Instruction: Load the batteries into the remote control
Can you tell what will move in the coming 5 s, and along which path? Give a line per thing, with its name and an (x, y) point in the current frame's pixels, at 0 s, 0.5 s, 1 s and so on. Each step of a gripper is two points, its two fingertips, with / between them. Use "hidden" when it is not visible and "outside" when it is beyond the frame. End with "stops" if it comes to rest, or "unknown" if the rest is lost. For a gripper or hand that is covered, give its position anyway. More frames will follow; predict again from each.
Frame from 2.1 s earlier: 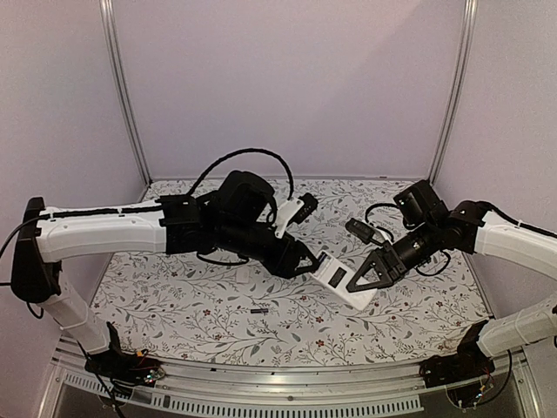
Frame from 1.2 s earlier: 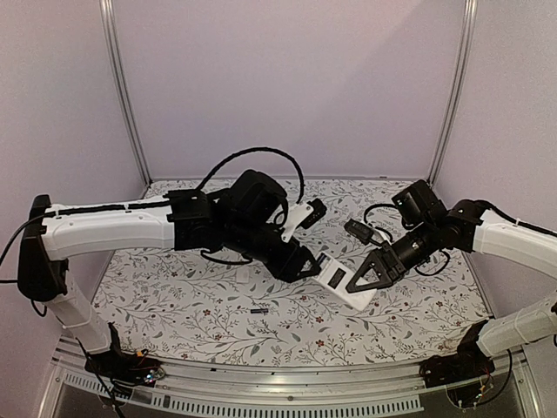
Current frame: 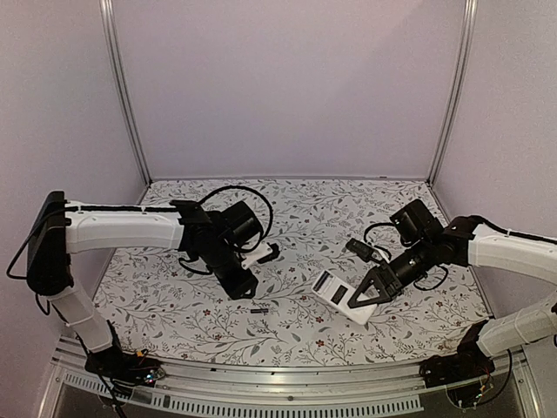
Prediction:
white remote control: (345, 297) (345, 301) (346, 301) (345, 301) (341, 296) (333, 287) (328, 285) (324, 286) (322, 286) stops
small purple battery: (259, 311) (259, 311) (259, 311) (258, 306) (266, 291) (287, 276) (298, 272) (300, 270) hidden hidden hidden
small purple battery: (321, 281) (323, 286) (323, 286) (323, 286) (319, 280) (312, 270) (307, 267) (305, 267) hidden hidden hidden
robot's left gripper: (243, 284)/(253, 297) (254, 299)/(260, 310) (257, 307)/(260, 315) (257, 312)/(258, 314) (265, 285)/(267, 287) (285, 276)/(287, 277) (295, 278)/(297, 279) (294, 280)/(296, 281) (294, 280)/(296, 282) (297, 275)/(299, 277) (295, 273)/(301, 278)
robot's right gripper: (351, 305)/(352, 306) (352, 309)/(353, 310) (352, 309)/(353, 310) (352, 309)/(353, 310) (347, 305)/(348, 305) (337, 293)/(338, 294) (331, 295)/(333, 296) (327, 294)/(329, 296) stops

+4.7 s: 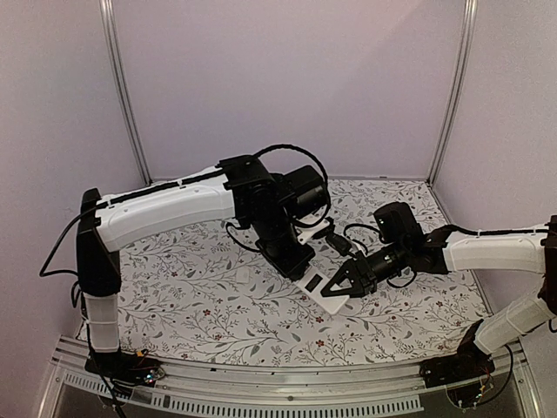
white remote control: (319, 287) (319, 287) (317, 287) (319, 289) (319, 297) (318, 300) (318, 302) (318, 304) (316, 308) (316, 311) (317, 312)
small purple battery: hidden hidden (292, 273) (293, 275) (292, 282) (291, 284) (290, 286) (291, 287) (287, 292) stops
small purple battery: hidden hidden (296, 272) (297, 273) (295, 281) (295, 284) (294, 288) (295, 289) (291, 294) (291, 297) (292, 299)
robot's left gripper: (296, 274)/(300, 278) (293, 270)/(301, 278) (290, 240)/(306, 255) (260, 241)/(272, 281) (278, 252)/(287, 291) (282, 259)/(287, 298) (284, 263)/(289, 301) (280, 257)/(286, 294) (281, 263)/(277, 304) (287, 276)/(284, 313) (289, 279)/(287, 311)
robot's right gripper: (323, 294)/(324, 296) (323, 294)/(324, 295) (322, 295)/(323, 297) (325, 297)/(325, 299) (325, 305)/(325, 306) (326, 310)/(325, 312) (326, 311)/(325, 313) (326, 311)/(325, 313) (325, 318)/(324, 319) stops

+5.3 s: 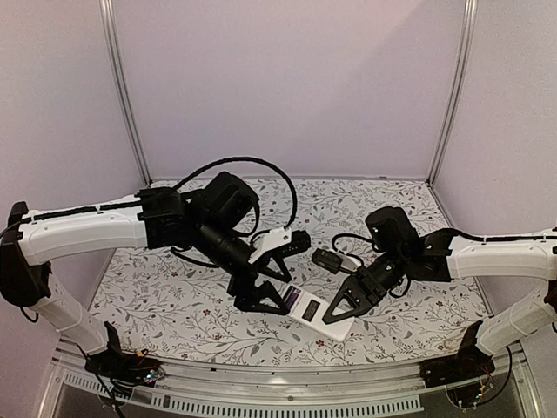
robot's left gripper: (289, 280)/(287, 312) (291, 289)/(290, 311) (293, 297)/(292, 308) (296, 298)/(297, 307) (297, 282)/(301, 296) (299, 280)/(302, 287) (299, 279)/(302, 286) (278, 248)/(284, 278) (299, 280)/(291, 329) (303, 291)/(294, 328) (304, 294)/(294, 327)
robot's right gripper: (326, 321)/(325, 322) (326, 321)/(325, 322) (329, 322)/(328, 323) (331, 321)/(331, 321) (331, 317)/(331, 317) (331, 315)/(331, 314) (333, 314)/(333, 313) (333, 317)/(333, 316) (329, 319)/(329, 319) (326, 323)/(326, 323) (325, 323)/(326, 324)

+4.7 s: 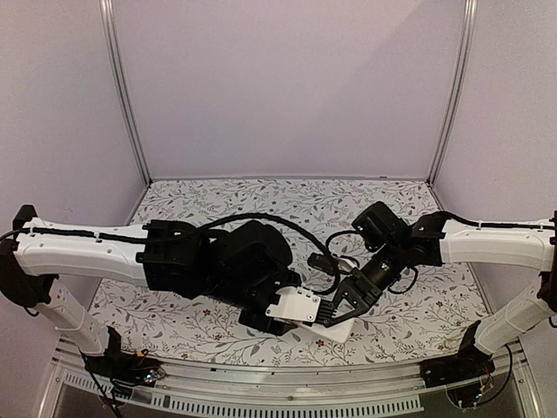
white remote control: (317, 318) (317, 319) (315, 302) (322, 255) (328, 251) (328, 253) (323, 262) (317, 271) (312, 284) (312, 291) (315, 292)
small purple battery: hidden hidden hidden hidden hidden (300, 266) (297, 275) (293, 283) (291, 295) stops
small purple battery: hidden hidden hidden hidden hidden (305, 265) (301, 273) (298, 281) (294, 293) stops
robot's left gripper: (303, 296)/(294, 325) (304, 297)/(295, 326) (300, 286)/(297, 314) (297, 248)/(309, 273) (303, 248)/(316, 271) (274, 231)/(296, 270) (266, 247)/(282, 281) (279, 257)/(293, 291) (270, 253)/(287, 282) (256, 249)/(275, 276) (235, 249)/(244, 275)
robot's right gripper: (326, 324)/(326, 325) (326, 324)/(326, 325) (330, 287)/(334, 292) (343, 243)/(352, 249) (336, 241)/(338, 244) (339, 245)/(340, 248) (335, 253)/(336, 255) (325, 265)/(326, 267) (317, 276)/(321, 279) (320, 281)/(332, 288) (329, 285)/(347, 289)

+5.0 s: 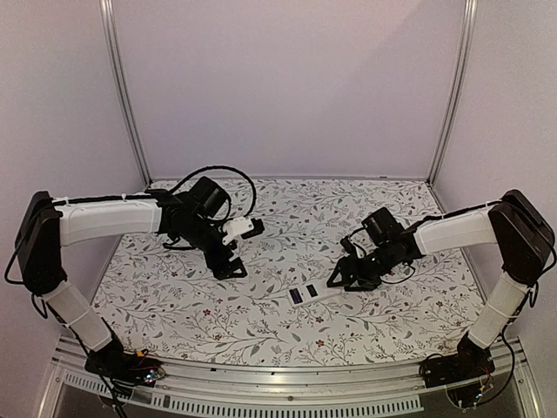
white battery cover: (243, 274) (243, 274) (243, 274) (244, 275) (250, 279) (273, 292) (288, 294) (291, 293) stops
robot's left gripper: (235, 249)/(245, 275) (236, 263)/(239, 285) (239, 264)/(240, 285) (241, 268)/(241, 286) (246, 273)/(246, 287) (268, 283)/(270, 298) (284, 287)/(289, 301) stops
robot's right gripper: (329, 285)/(346, 289) (332, 288)/(348, 291) (332, 290)/(347, 294) (331, 291)/(345, 294) (330, 292)/(343, 296) (331, 294)/(342, 297) (333, 295)/(346, 299) (336, 280)/(349, 283) (329, 289)/(339, 292) (327, 293)/(337, 296) (327, 293)/(336, 296)

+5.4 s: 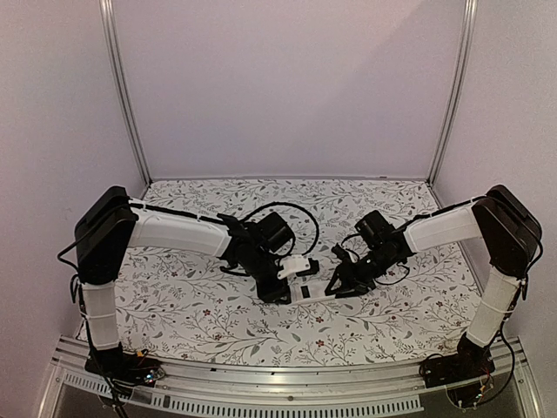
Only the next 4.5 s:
robot's left gripper: (285, 287)/(288, 302) (283, 283)/(287, 301) (282, 277)/(287, 301) (256, 245)/(278, 270) (241, 274)/(263, 290) (263, 280)/(278, 296) (272, 292)/(283, 308) (274, 292)/(283, 304) (277, 292)/(283, 303) (279, 291)/(285, 300)
robot's right gripper: (327, 293)/(336, 296) (326, 293)/(336, 296) (325, 292)/(337, 296) (327, 282)/(341, 284) (303, 248)/(314, 248) (291, 263)/(302, 264) (289, 278)/(300, 279) (291, 284)/(301, 285) stops

